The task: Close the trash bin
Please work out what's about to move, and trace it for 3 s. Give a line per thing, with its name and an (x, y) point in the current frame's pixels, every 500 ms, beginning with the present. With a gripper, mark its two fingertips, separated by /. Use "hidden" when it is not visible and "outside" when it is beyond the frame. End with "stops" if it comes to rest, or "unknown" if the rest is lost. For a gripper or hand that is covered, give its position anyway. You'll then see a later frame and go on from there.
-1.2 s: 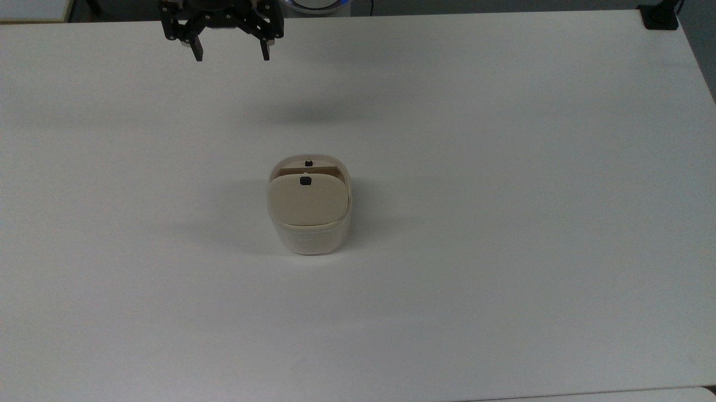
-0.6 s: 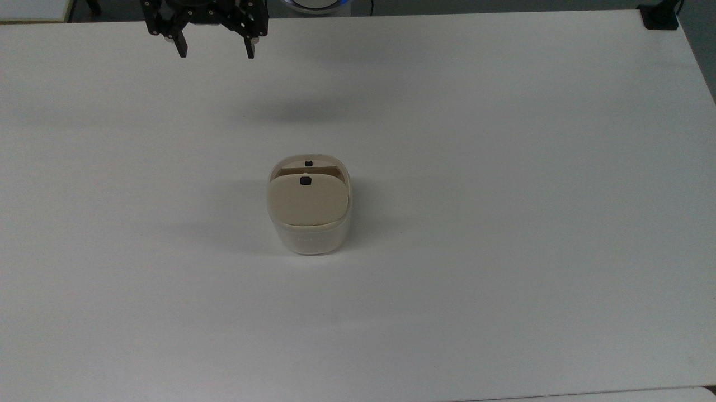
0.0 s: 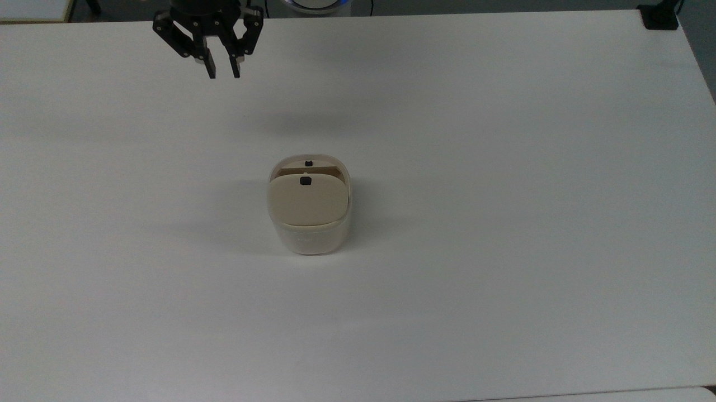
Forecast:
gripper: (215, 78)/(239, 77) (244, 129)/(245, 129) (283, 197)/(284, 197) (294, 199)/(295, 199) (303, 188)/(304, 188) (316, 189)/(317, 189) (312, 176)/(314, 176)

